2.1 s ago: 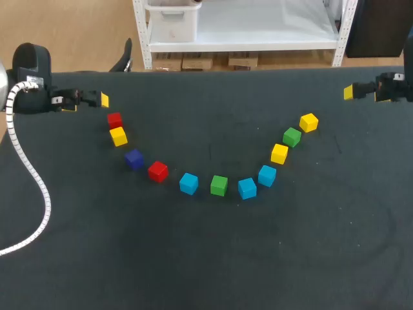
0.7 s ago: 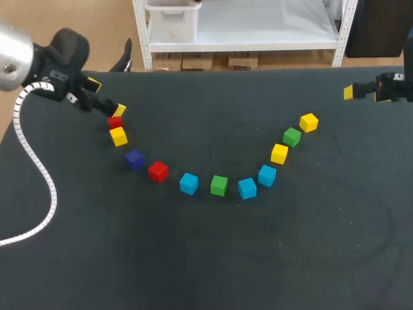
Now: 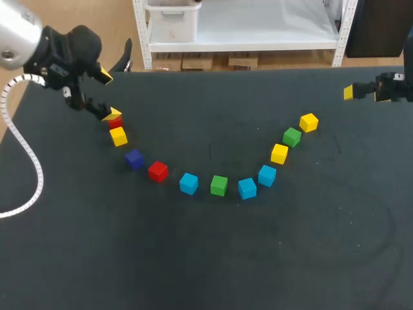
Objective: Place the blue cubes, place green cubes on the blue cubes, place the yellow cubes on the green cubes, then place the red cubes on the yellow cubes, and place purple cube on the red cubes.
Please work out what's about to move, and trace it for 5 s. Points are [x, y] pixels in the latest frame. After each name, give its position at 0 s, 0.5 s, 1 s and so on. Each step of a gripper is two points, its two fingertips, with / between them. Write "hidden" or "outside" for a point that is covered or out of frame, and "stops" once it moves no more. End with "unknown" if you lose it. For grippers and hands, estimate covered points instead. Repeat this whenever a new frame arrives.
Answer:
robot's left gripper: [109, 81]/[116, 114] [137, 85]/[127, 121] [128, 88]/[113, 120] [117, 87]/[105, 119] [113, 87]/[102, 120] stops
robot's right gripper: [347, 96]/[376, 99] [347, 96]/[376, 99] [347, 96]/[376, 99] [347, 96]/[376, 99] [347, 95]/[376, 97] [352, 92]/[376, 76] [362, 98]/[370, 69] [330, 112]/[316, 80] [292, 148]/[263, 121] [271, 173]/[249, 143] [266, 192]/[248, 160]

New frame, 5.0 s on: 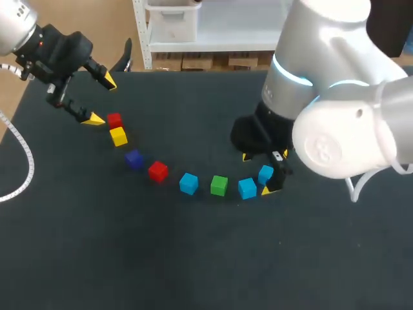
light blue cube: [247, 189] [247, 189] [247, 189] [247, 181] [247, 160] [231, 155] stops
robot's right gripper: [266, 192]/[248, 160] [262, 199]/[247, 168] [257, 198]/[246, 174] [251, 188]/[247, 177] [255, 165]/[254, 154] [235, 162]/[235, 152] stops

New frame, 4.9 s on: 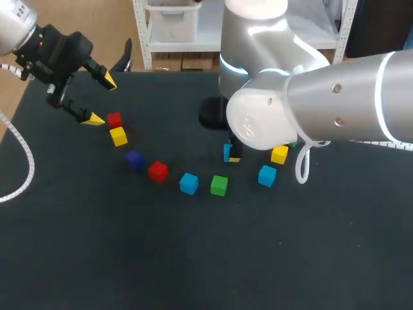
light blue cube: [267, 176] [267, 176] [267, 176] [267, 176] [267, 176] [267, 176] [267, 176] [267, 176] [267, 176] [265, 168] [260, 163]
robot's right gripper: [234, 160]/[234, 150] [234, 160]/[234, 149] [235, 161]/[235, 144] [253, 152]/[257, 125] [264, 168]/[270, 138] [269, 186]/[278, 155] [270, 194]/[279, 164] [268, 192]/[280, 163] [271, 183]/[277, 169] [270, 174]/[273, 164] [270, 156]/[269, 146]

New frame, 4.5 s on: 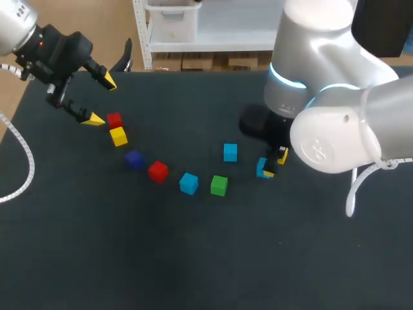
light blue cube: [265, 168] [260, 163] [256, 159] [252, 154] stops
robot's right gripper: [270, 174]/[273, 164] [270, 156]/[269, 146] [262, 158]/[261, 148] [258, 159]/[257, 149] [258, 158]/[257, 148] [256, 159]/[255, 149] [256, 157]/[255, 147] [256, 157]/[255, 147] [256, 157]/[255, 147] [256, 158]/[254, 146] [258, 160]/[257, 134]

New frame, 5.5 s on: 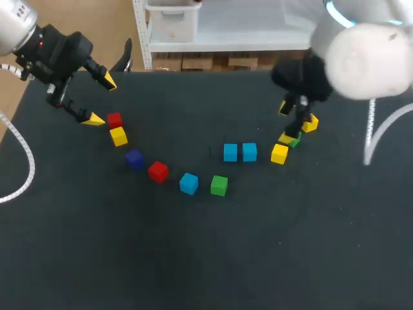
robot's left gripper: [113, 88]/[102, 121] [113, 88]/[102, 121] [113, 88]/[102, 121] [113, 88]/[102, 121] [113, 88]/[102, 121] [127, 104]/[107, 137] [158, 126]/[141, 158] [175, 145]/[158, 178] [187, 160]/[168, 192] [194, 165]/[174, 196] [192, 167]/[173, 196]
robot's right gripper: [282, 141]/[282, 115] [326, 137]/[322, 109] [349, 139]/[344, 111] [375, 131]/[365, 104] [383, 132]/[370, 106] stops

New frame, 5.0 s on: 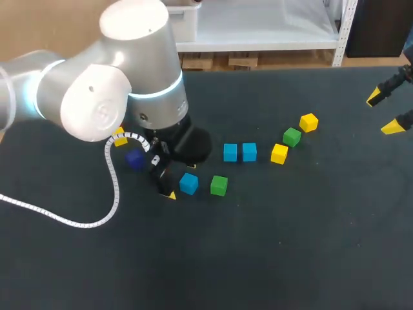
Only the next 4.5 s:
light blue cube: [188, 184] [188, 184] [188, 184] [187, 161] [189, 150] [197, 146] [202, 147] [208, 148] [211, 150] [211, 153]
robot's left gripper: [192, 167]/[173, 196] [194, 165]/[176, 193] [190, 176]/[184, 185] [186, 154]/[182, 164] [187, 142]/[185, 152] [195, 138]/[192, 148] [198, 136]/[196, 146] [207, 138]/[206, 147] [209, 142]/[208, 151] [209, 145]/[209, 154]

